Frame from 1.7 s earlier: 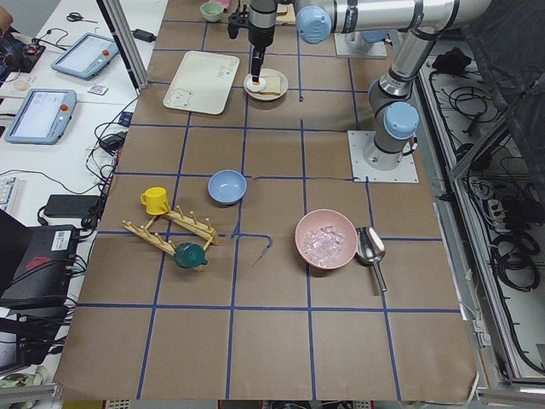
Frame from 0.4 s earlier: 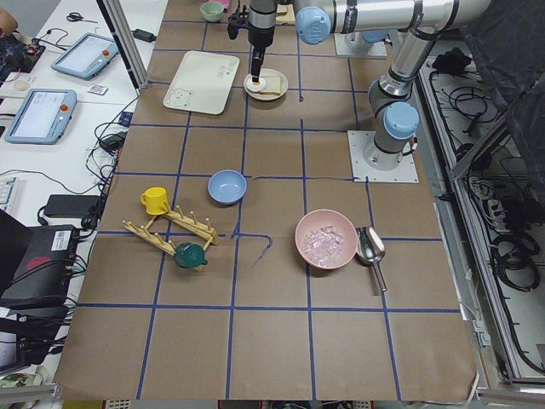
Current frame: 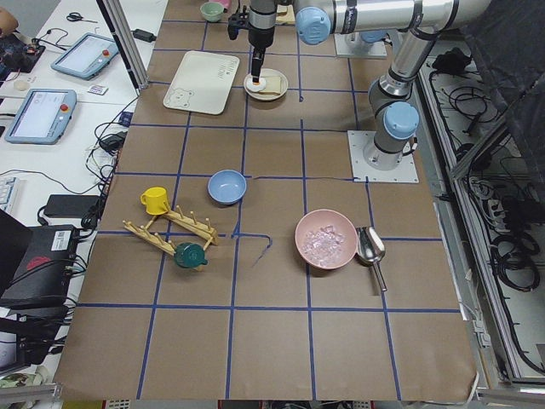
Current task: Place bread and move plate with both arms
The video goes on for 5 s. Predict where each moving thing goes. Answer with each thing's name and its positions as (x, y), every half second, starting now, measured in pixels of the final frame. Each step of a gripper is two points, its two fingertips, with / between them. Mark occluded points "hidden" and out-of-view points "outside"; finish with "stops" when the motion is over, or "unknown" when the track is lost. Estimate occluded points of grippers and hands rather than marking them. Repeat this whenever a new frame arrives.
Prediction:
robot's right gripper: outside outside outside outside outside (268, 15)/(269, 6) (271, 16)/(271, 12) (271, 16)/(271, 15) (271, 13)/(271, 13) (270, 6)/(270, 6) (264, 2)/(264, 2)

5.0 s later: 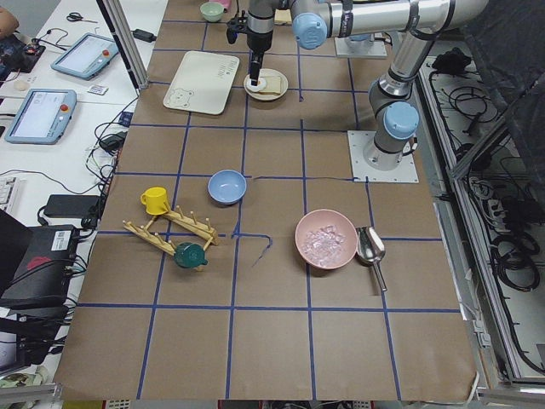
plain bread slice: hidden hidden (257, 64) (260, 67) (263, 72) (266, 76) (266, 78) stops
robot's left gripper: (254, 87)/(258, 69) (255, 87)/(258, 70) (252, 86)/(255, 69) (251, 86)/(254, 69) (252, 91)/(255, 74) (252, 92)/(255, 75) (251, 94)/(254, 76) (252, 99)/(255, 81) (257, 109)/(259, 91) (258, 117)/(260, 100) (256, 121)/(258, 103)
robot's right gripper: (263, 2)/(263, 1) (244, 12)/(244, 11) (250, 55)/(250, 54) (258, 71)/(257, 70) (259, 72)/(259, 72) (263, 73)/(263, 73) (265, 75)/(265, 75) (265, 82)/(265, 77) (252, 66)/(253, 56) (242, 11)/(240, 1) outside

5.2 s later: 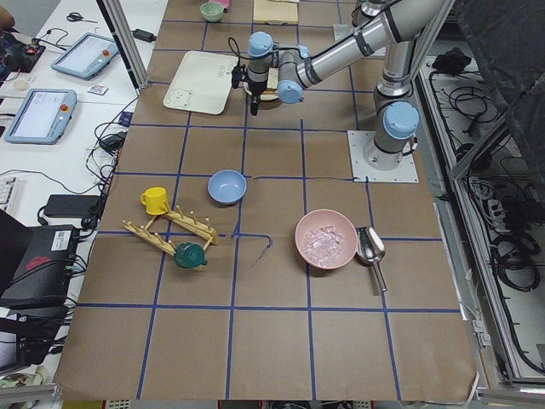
round cream plate: (266, 85) (266, 85) (266, 85) (266, 85) (260, 81) (250, 74) (239, 67) (227, 68) (215, 72) (203, 76) (203, 77)
robot's left gripper: (254, 116)/(256, 99) (256, 109)/(260, 94) (259, 108)/(262, 95) (261, 109)/(264, 97) (261, 102)/(261, 101) (254, 92)/(255, 91) (243, 84)/(243, 83) (214, 84)/(214, 83) (200, 92)/(201, 91) (197, 94)/(197, 83) (195, 97)/(195, 78)

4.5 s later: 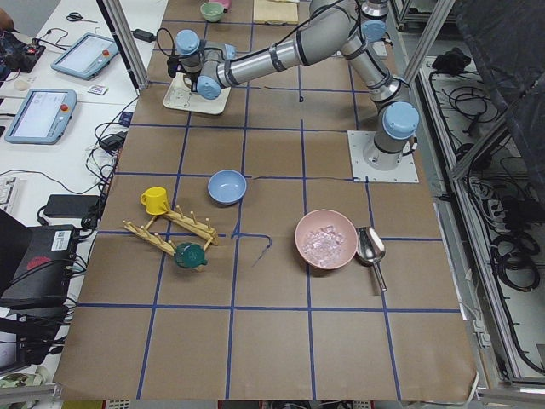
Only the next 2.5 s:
robot's left gripper: (197, 93)/(198, 84) (194, 98)/(194, 78) (209, 88)/(207, 68) (236, 87)/(235, 69) (253, 90)/(252, 72) (260, 89)/(258, 71)

